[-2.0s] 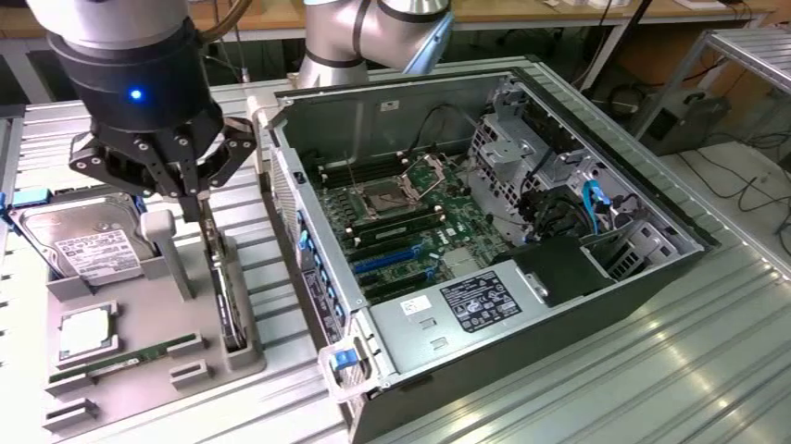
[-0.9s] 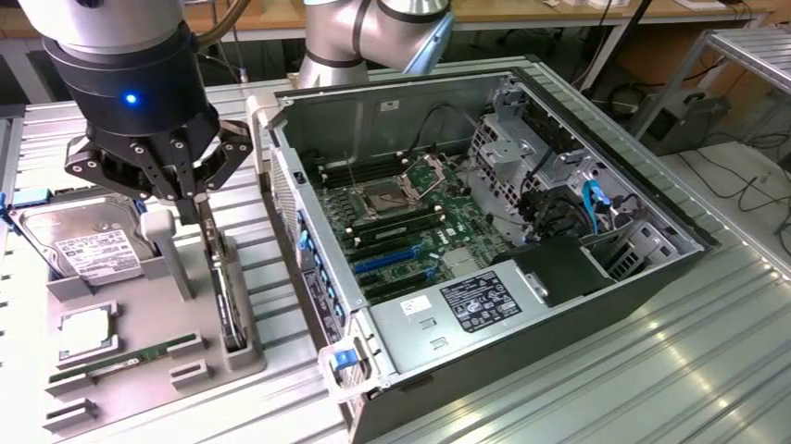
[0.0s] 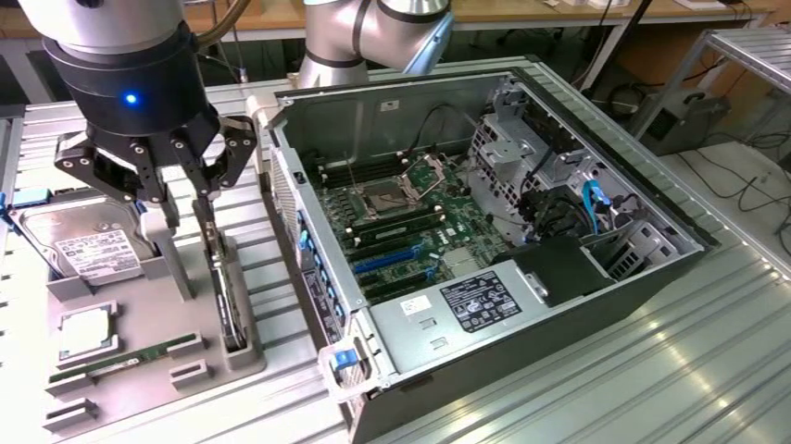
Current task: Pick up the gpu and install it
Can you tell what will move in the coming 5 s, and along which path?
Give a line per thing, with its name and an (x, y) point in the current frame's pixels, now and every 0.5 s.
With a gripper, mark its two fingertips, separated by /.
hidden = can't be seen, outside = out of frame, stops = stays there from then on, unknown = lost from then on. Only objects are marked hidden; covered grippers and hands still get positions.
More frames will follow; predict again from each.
gripper: (205, 216)/(182, 220) (208, 215)/(177, 221) (209, 216)/(178, 221) (215, 219)/(184, 225) (222, 229)/(193, 235) (228, 241)/(200, 247) (232, 252)/(204, 258) (235, 261)/(207, 267) (237, 268)/(210, 274) (238, 274)/(212, 280) (237, 279)/(211, 285)

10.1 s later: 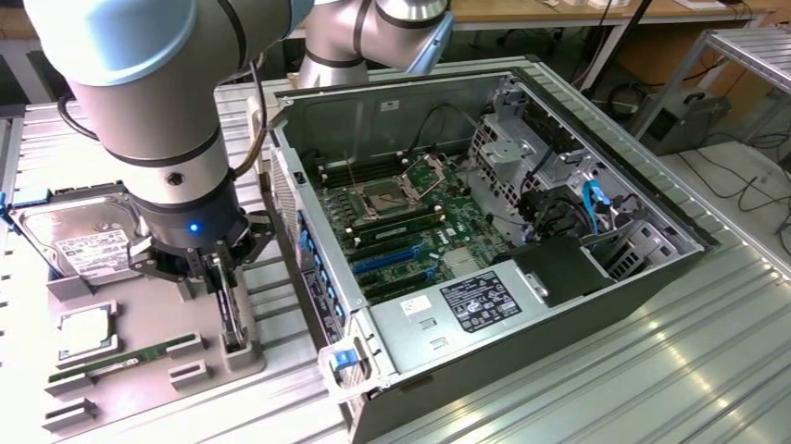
graphics card: (225, 279) (223, 272) (222, 264) (221, 250) (221, 234) (222, 218) (235, 200) (251, 183) (281, 168) (321, 162) (357, 158)
gripper: (230, 283)/(215, 287) (229, 276)/(213, 280) (228, 266)/(212, 271) (227, 254)/(210, 258) (227, 233)/(209, 237) (229, 217)/(210, 221) (241, 195)/(221, 199) (259, 175)/(239, 179) (293, 153)/(272, 157) (326, 146)/(307, 149) (361, 141)/(343, 144)

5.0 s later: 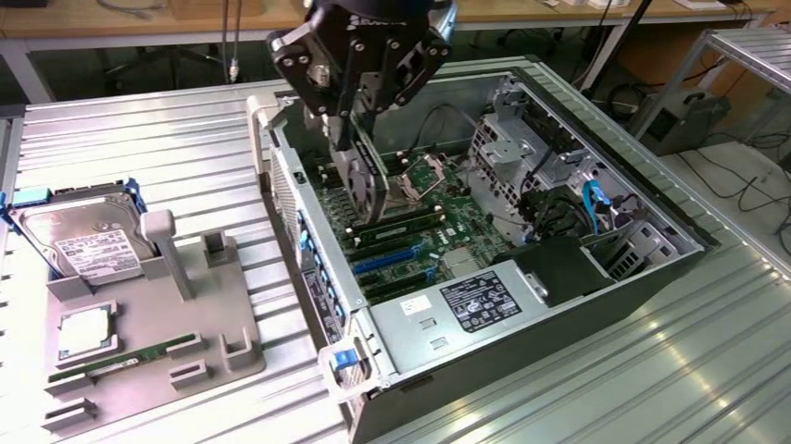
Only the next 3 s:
graphics card: (357, 158) (383, 162) (404, 166) (407, 170) (411, 174) (414, 178) (417, 180)
gripper: (361, 141)/(343, 144) (388, 144)/(371, 147) (406, 146)/(391, 149) (411, 150)/(397, 153) (412, 154)/(398, 157) (416, 160)/(402, 163) (426, 166)/(413, 168)

